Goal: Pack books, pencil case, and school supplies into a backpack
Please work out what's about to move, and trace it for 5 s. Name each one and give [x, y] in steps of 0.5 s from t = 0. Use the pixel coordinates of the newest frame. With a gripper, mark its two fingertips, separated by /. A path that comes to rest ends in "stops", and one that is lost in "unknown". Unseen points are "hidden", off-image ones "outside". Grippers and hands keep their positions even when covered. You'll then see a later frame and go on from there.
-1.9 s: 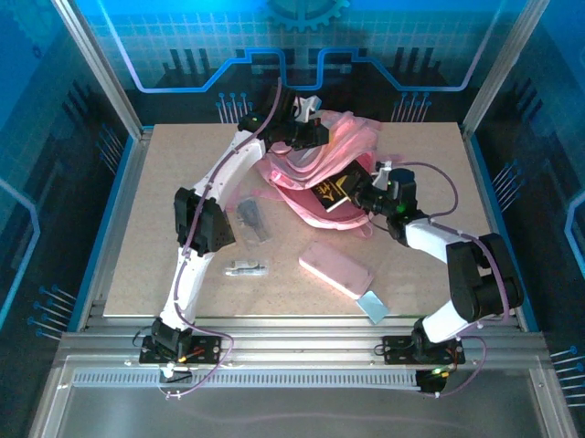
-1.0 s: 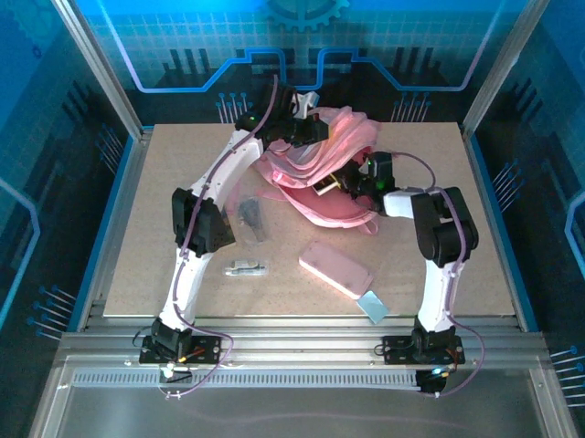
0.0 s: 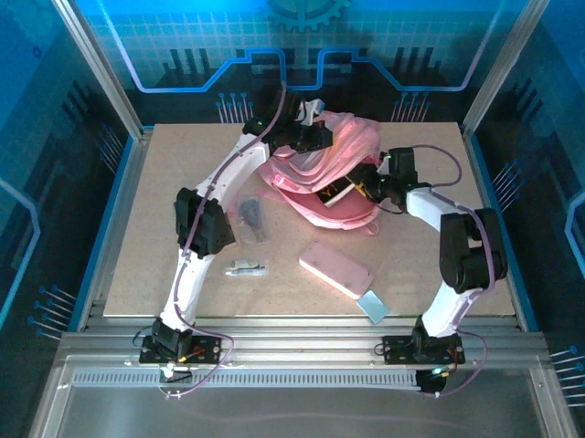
black book with gold lettering: [337, 181] [328, 173] [334, 179] [337, 183] hidden hidden hidden hidden hidden hidden hidden
book with blue landscape cover: [204, 224] [204, 224] [204, 224] [204, 224] [204, 224] [204, 224] [204, 223] [202, 223] [205, 219] [208, 212] [204, 190]
grey correction tape in clear wrapper: [250, 220] [250, 220] [250, 220] [250, 220] [250, 220] [250, 220] [251, 220] [252, 220] [255, 219] [259, 217] [265, 216]
robot's left gripper: [331, 135]/[331, 135] [332, 136]/[332, 136] [332, 134]/[332, 134] [333, 135]/[333, 135] [299, 156]/[318, 152] [204, 197]/[229, 184] [162, 231]/[187, 212] [173, 237]/[194, 219] [181, 232]/[195, 217] [198, 218]/[206, 209] [195, 202]/[197, 200]
robot's right gripper: [347, 178]/[359, 183] [335, 175]/[340, 177] [342, 177]/[370, 181] [354, 193]/[377, 190] [344, 205]/[362, 199] [281, 211]/[293, 203] [243, 227]/[251, 222] [222, 228]/[228, 224] [230, 224]/[234, 222] [233, 221]/[236, 220] [237, 224]/[257, 216]

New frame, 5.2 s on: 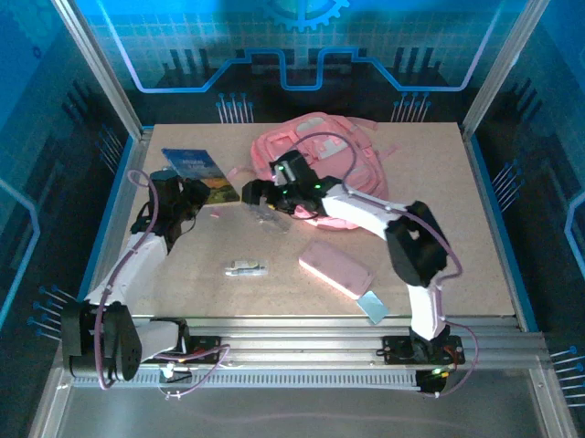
book with blue landscape cover: [201, 177] [225, 169] [249, 161] [320, 157] [407, 172] [416, 186] [424, 185] [384, 189] [349, 186] [335, 180] [336, 181]
robot's left gripper: [197, 184]/[198, 182] [239, 157]/[240, 156] [248, 161]/[249, 159] [270, 155]/[289, 146] [325, 164]/[345, 173] [331, 184]/[348, 198] [338, 184]/[338, 184] [326, 141]/[326, 141] [329, 140]/[329, 140] stops
robot's right gripper: [246, 204]/[270, 199] [258, 182]/[276, 191] [270, 169]/[272, 171] [335, 166]/[336, 167] [424, 187]/[425, 188] [426, 199]/[428, 200] [436, 199]/[437, 200] [405, 205]/[407, 205] [349, 186]/[350, 187] [341, 178]/[362, 188] [356, 188]/[385, 192]

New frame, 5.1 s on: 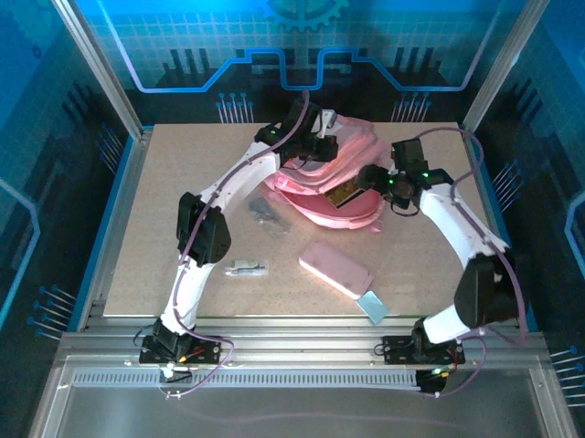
robot's left gripper: [332, 144]/[332, 144] [294, 162]/[312, 159] [253, 182]/[270, 171] [273, 183]/[288, 170] [274, 155]/[289, 142] [256, 157]/[274, 146] [287, 190]/[307, 182] [311, 220]/[330, 210] [288, 186]/[308, 179] [330, 209]/[348, 210] [323, 204]/[340, 204]
robot's right gripper: [363, 189]/[392, 191] [364, 202]/[394, 197] [361, 201]/[393, 195] [376, 195]/[386, 196] [335, 212]/[338, 212] [335, 188]/[351, 187] [373, 188]/[389, 191] [380, 188]/[380, 188] [368, 191]/[368, 191] [358, 193]/[358, 193] [355, 190]/[356, 191]

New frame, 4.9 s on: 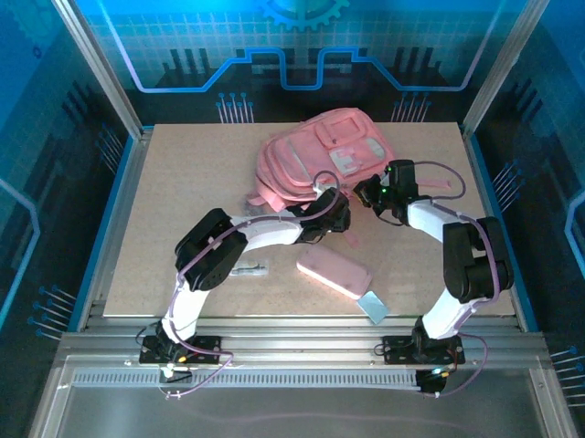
pink backpack: [324, 160] [324, 160] [325, 161] [326, 164] [326, 167] [325, 170] [324, 171] [325, 170] [328, 170] stops
grey correction tape in clear wrapper: [258, 216] [258, 216] [258, 218] [258, 222] [259, 226] stops
robot's left gripper: [324, 209]/[342, 209] [334, 198]/[337, 198] [324, 209]/[324, 209] [285, 207]/[285, 207] [318, 216]/[318, 216] [344, 213]/[345, 213] [330, 223]/[330, 223] [283, 207]/[283, 207] [294, 211]/[294, 211] [338, 210]/[338, 210] [343, 219]/[343, 219]
robot's right gripper: [356, 191]/[356, 191] [356, 188]/[356, 189] [360, 192]/[361, 193] [364, 187]/[364, 187] [366, 172]/[380, 179] [362, 192]/[374, 198] [352, 207]/[352, 207] [356, 202]/[357, 202] [368, 187]/[369, 187] [380, 177]/[399, 186] [352, 203]/[360, 209]

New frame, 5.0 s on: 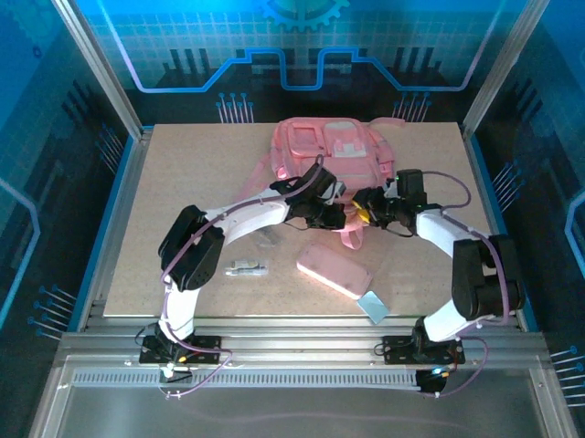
pink backpack: [332, 172] [327, 174] [324, 173] [324, 169] [331, 175] [330, 178] [320, 175] [321, 174] [325, 173] [324, 175] [320, 176]
robot's left gripper: [343, 219]/[343, 219] [304, 213]/[304, 213] [274, 198]/[274, 198] [271, 186]/[271, 186] [300, 196]/[301, 196] [314, 202]/[314, 202] [274, 198]/[274, 198] [260, 182]/[260, 182] [294, 191]/[294, 191] [288, 193]/[289, 193] [272, 188]/[272, 188]
robot's right gripper: [352, 203]/[360, 209] [354, 207]/[355, 207] [353, 206]/[354, 207] [355, 198]/[356, 198] [357, 200]/[375, 205] [354, 212]/[363, 216] [355, 215]/[355, 215] [354, 210]/[358, 209] [308, 197]/[322, 181] [312, 201]/[313, 201] [307, 204]/[308, 204]

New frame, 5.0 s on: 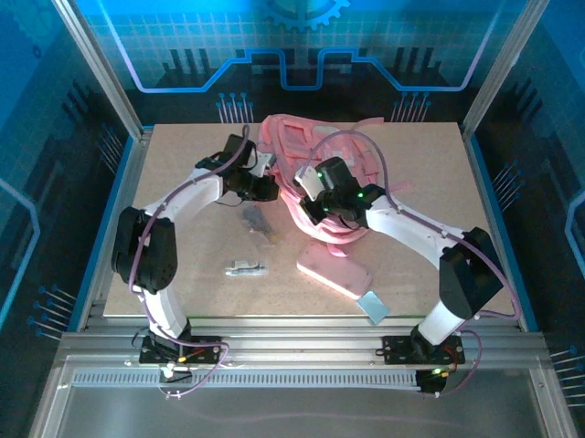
robot's left gripper: [272, 188]/[273, 188] [263, 179]/[263, 179] [253, 171]/[254, 171] [205, 162]/[232, 161] [237, 189]/[263, 179] [269, 203]/[293, 190] [274, 181]/[292, 170] [246, 155]/[272, 145] [263, 199]/[290, 189] [264, 180]/[289, 168] [261, 154]/[287, 142]
robot's right gripper: [308, 204]/[308, 204] [310, 201]/[310, 201] [308, 201]/[308, 200] [315, 213]/[315, 213] [299, 221]/[309, 206] [368, 211]/[390, 208] [347, 224]/[350, 224] [330, 199]/[345, 194] [350, 185]/[369, 181] [344, 182]/[363, 178] [327, 186]/[340, 186]

